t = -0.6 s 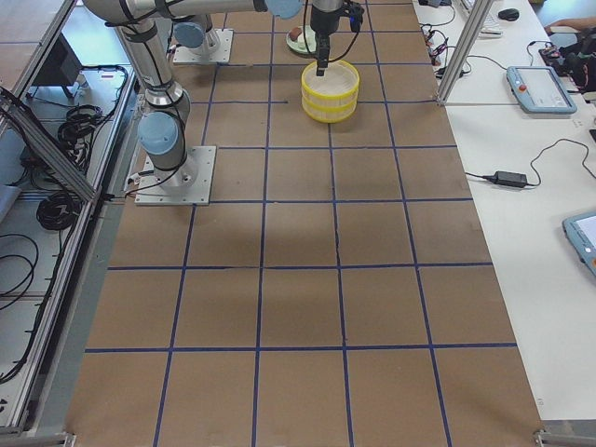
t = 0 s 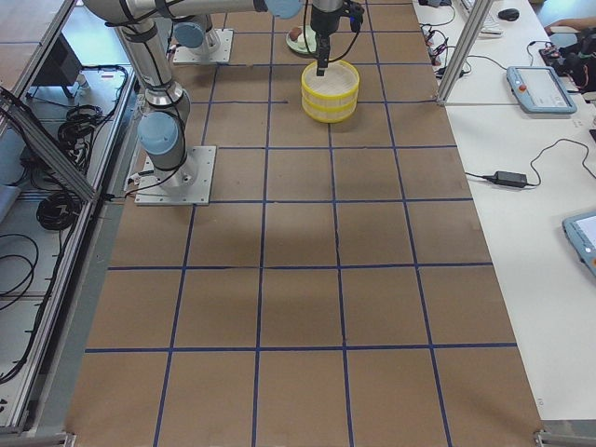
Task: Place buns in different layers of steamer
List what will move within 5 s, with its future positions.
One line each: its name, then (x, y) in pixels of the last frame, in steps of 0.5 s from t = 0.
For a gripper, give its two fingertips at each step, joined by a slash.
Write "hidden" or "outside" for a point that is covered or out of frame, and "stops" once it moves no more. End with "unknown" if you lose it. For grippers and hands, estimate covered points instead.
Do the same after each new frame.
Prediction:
yellow upper steamer layer: (330, 85) (330, 85) (330, 85) (330, 85) (332, 83) (334, 83) (342, 102) (348, 120) (348, 124) (348, 125) (348, 108)
white bun: (304, 40) hidden hidden hidden hidden hidden hidden (329, 29) hidden hidden hidden
robot's left gripper: outside outside outside/(293, 5) (307, 16)/(309, 29) (304, 28)/(306, 40) (299, 35)/(300, 45) (306, 34)/(307, 37) (325, 31)/(326, 32) (334, 66)/(335, 67) (332, 80)/(336, 85) (335, 62)/(340, 73)
robot's right gripper: (319, 56)/(320, 75) (335, 63)/(337, 81) (339, 80)/(341, 97) (336, 92)/(338, 106) (336, 100)/(336, 103) (337, 95)/(337, 97) (349, 111)/(349, 113) (357, 135)/(357, 136) (357, 140)/(358, 142) (356, 140)/(357, 142) (357, 130)/(358, 131)

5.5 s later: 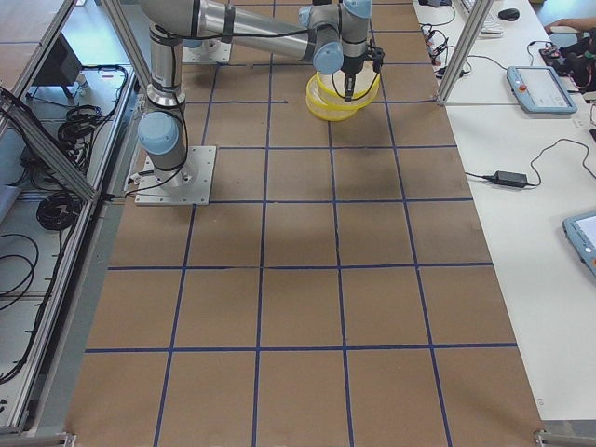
yellow upper steamer layer: (347, 85) (341, 82) (335, 79) stops
robot's left gripper: (325, 28)/(325, 40) (304, 25)/(302, 36) (296, 26)/(295, 38) (295, 30)/(294, 40) (300, 30)/(300, 34) (309, 21)/(308, 23) (315, 19)/(315, 21) (327, 29)/(328, 30) (337, 56)/(338, 57) (335, 58)/(341, 64) (336, 31)/(340, 41)
robot's right gripper: (348, 101)/(348, 102) (337, 92)/(336, 93) (335, 94)/(335, 96) (334, 96)/(334, 98) (334, 97)/(334, 98) (333, 97)/(333, 100) (343, 84)/(341, 96) (322, 61)/(321, 79) (312, 54)/(312, 72) stops

